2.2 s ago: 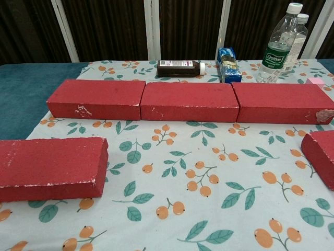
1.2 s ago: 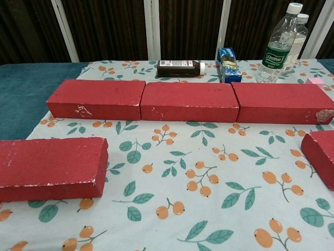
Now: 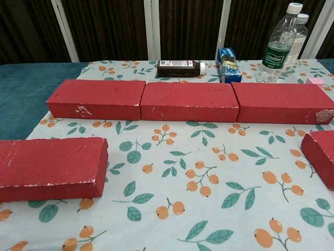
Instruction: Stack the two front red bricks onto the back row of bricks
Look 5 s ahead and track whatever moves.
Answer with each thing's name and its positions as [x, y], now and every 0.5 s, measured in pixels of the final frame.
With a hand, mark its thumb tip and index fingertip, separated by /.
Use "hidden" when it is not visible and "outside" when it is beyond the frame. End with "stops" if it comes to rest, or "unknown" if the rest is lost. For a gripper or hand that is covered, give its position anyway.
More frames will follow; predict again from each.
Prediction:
red brick: [321, 155] [321, 155] [318, 155] [316, 155] [316, 155] [315, 155] [316, 155] [315, 97] [283, 71] [239, 70] [232, 67]
right robot hand: outside outside outside outside outside [333, 175]/[324, 127] [333, 175]/[326, 129] outside [302, 84]/[265, 45] [230, 80]/[211, 49] [221, 77]/[209, 48]

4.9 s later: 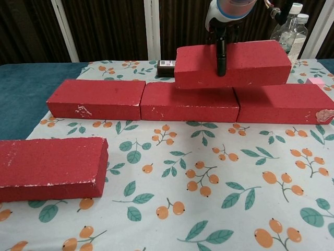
red brick: [232, 65] [232, 75] [229, 84] [228, 87] stops
right robot hand: [221, 75]/[209, 46] [222, 84]/[209, 56] [220, 93]/[207, 64] [220, 94]/[207, 67] [217, 92]/[206, 65] [219, 88]/[207, 62] [225, 63]/[207, 32] [273, 57]/[245, 11] outside outside outside

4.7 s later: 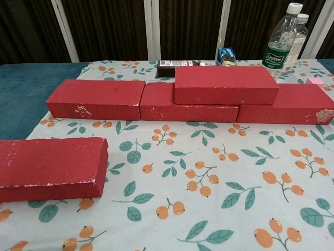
red brick: [51, 169] [51, 169] [51, 169] [51, 169] [51, 169] [51, 169] [50, 168] [51, 159] [61, 128] [85, 84] [101, 61]
left robot hand: outside [0, 149]/[7, 95] [4, 182]/[51, 120] [8, 193]/[55, 132] [15, 196]/[56, 134] [11, 195]/[50, 135] [10, 191]/[52, 133] [12, 180]/[53, 126] [29, 146]/[64, 98] [62, 99]/[90, 57] [86, 70]/[106, 40]

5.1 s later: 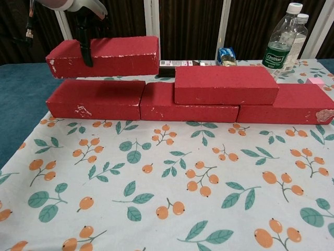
red brick: [104, 58] [121, 73] [124, 78] [126, 80] [127, 83] stops
left robot hand: [90, 65]/[109, 38] [106, 79]/[129, 53] [110, 84]/[132, 58] [113, 87]/[134, 61] [114, 89]/[135, 63] [114, 91]/[136, 64] [112, 91]/[134, 64] [112, 90]/[134, 63] [113, 92]/[135, 64] [114, 92]/[136, 63] [115, 90]/[137, 61]

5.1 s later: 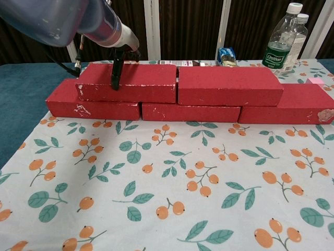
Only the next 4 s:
left robot hand: [115, 89]/[138, 61] [97, 63]/[126, 28] [44, 70]/[65, 33] [40, 87]/[62, 57] [52, 101]/[75, 74] [59, 106]/[82, 77] [63, 106]/[85, 77] [59, 106]/[81, 82] [40, 96]/[66, 65]

